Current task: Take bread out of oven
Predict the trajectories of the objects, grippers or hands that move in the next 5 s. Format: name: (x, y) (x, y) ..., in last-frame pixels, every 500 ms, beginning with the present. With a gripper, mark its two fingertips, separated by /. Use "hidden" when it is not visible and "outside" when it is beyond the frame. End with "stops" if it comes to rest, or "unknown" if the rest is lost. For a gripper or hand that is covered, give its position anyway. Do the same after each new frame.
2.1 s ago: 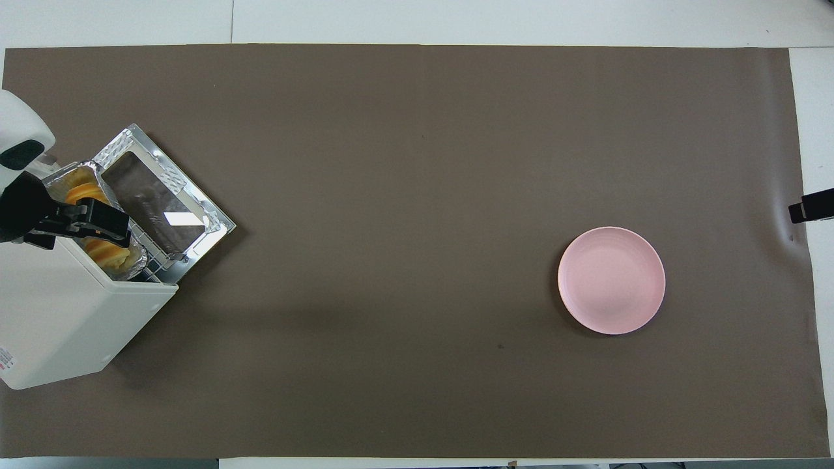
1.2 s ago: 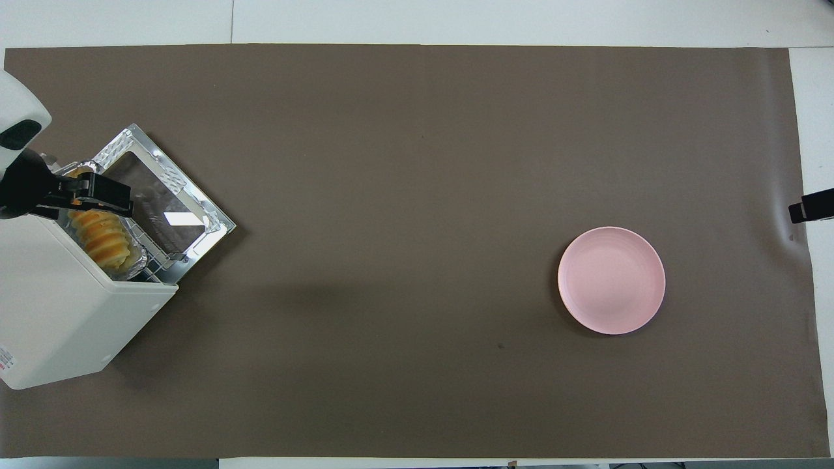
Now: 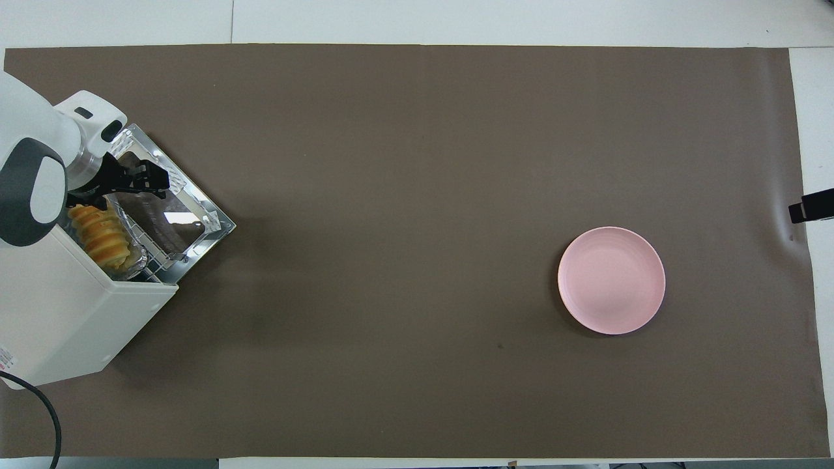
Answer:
foil tray: (96, 221) (96, 221) (96, 221) (110, 220) (178, 184) (296, 195) (440, 242) (443, 249) stops
golden bread loaf: (98, 225) (98, 225) (98, 225) (113, 220) (184, 177) (302, 187) (444, 236) (447, 243) stops
robot's left gripper: (154, 191)/(99, 202) (161, 198)/(108, 209) (150, 214)/(126, 218) (145, 205)/(145, 205) (240, 157)/(239, 157) (408, 200)/(407, 200) (470, 240)/(470, 240) (474, 232)/(459, 234) (396, 163)/(339, 183) (161, 177)/(93, 193) (160, 231)/(91, 242)
robot's right gripper: outside/(796, 213) outside/(796, 213) outside/(796, 213) outside/(796, 213) outside/(797, 213) outside/(802, 214) outside/(800, 216) outside/(787, 217) (798, 205)/(727, 213) (632, 193)/(573, 200) (534, 194)/(484, 197)

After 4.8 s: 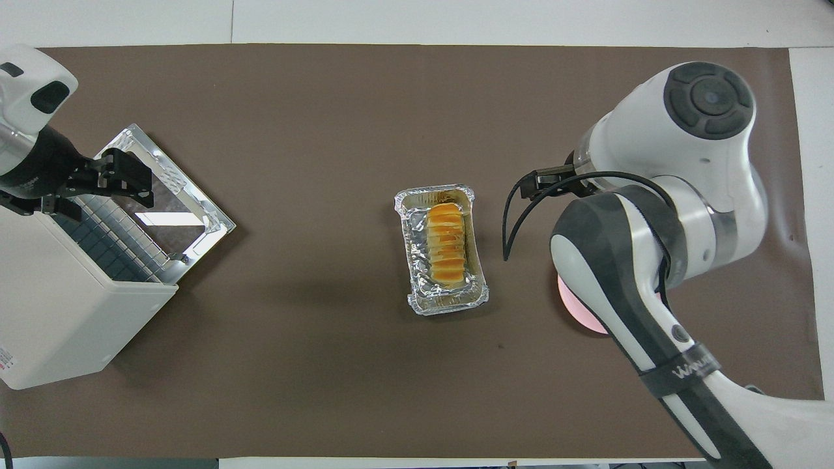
foil tray: (442, 250) (442, 250) (442, 250) (452, 238) (463, 227) (487, 211) (543, 181) (579, 158) (588, 149) stops
golden bread loaf: (446, 244) (446, 244) (446, 244) (457, 232) (468, 220) (491, 206) (544, 177) (578, 156) (585, 149) stops
robot's left gripper: (150, 215)/(82, 228) (154, 233)/(84, 242) (156, 236)/(87, 244) (151, 236)/(81, 244) (148, 237)/(78, 245) (142, 237)/(70, 246) stops
robot's right gripper: (566, 191)/(514, 195) (512, 201)/(464, 206) (503, 210)/(458, 218) (477, 218)/(467, 220) (476, 214)/(475, 214) (545, 166)/(544, 166) (592, 147)/(592, 147) (609, 134)/(608, 134) (613, 126)/(607, 126) (636, 121)/(593, 125) (599, 137)/(555, 141)

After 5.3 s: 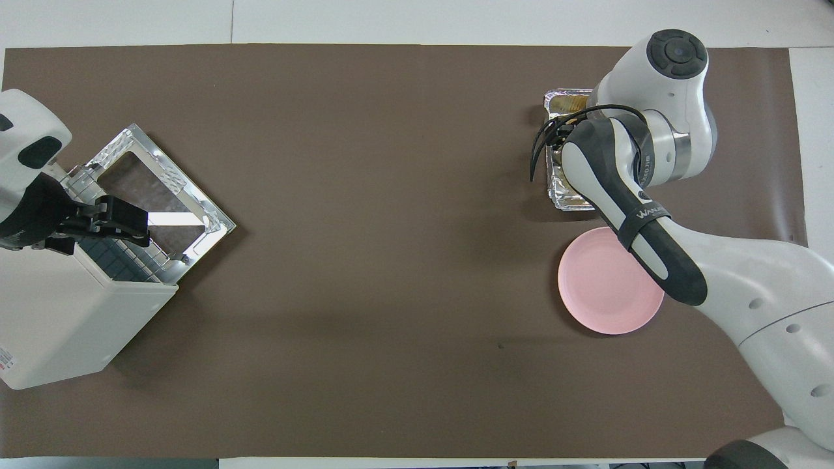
golden bread loaf: (585, 149) (583, 151) (593, 149) (609, 172) (617, 217) (612, 267) (602, 291) (599, 286) stops
robot's right gripper: (598, 142)/(556, 145) (582, 144)/(573, 145) (592, 143)/(589, 144) (614, 153)/(610, 153) (622, 223)/(618, 223) (614, 282)/(610, 283) (604, 285)/(601, 285) (614, 274)/(595, 276) (652, 246)/(599, 251) (757, 207)/(692, 219) outside/(771, 242)

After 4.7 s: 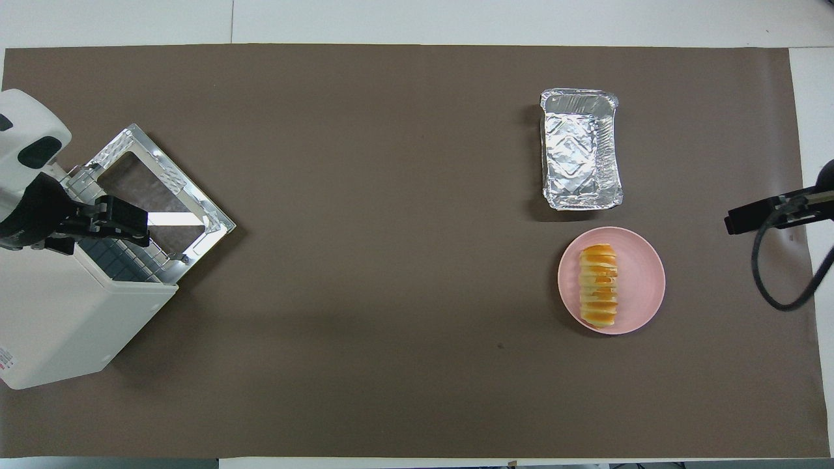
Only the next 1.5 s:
robot's right gripper: (804, 212)/(733, 225) outside/(766, 245) (829, 227)/(756, 241) outside/(769, 239)

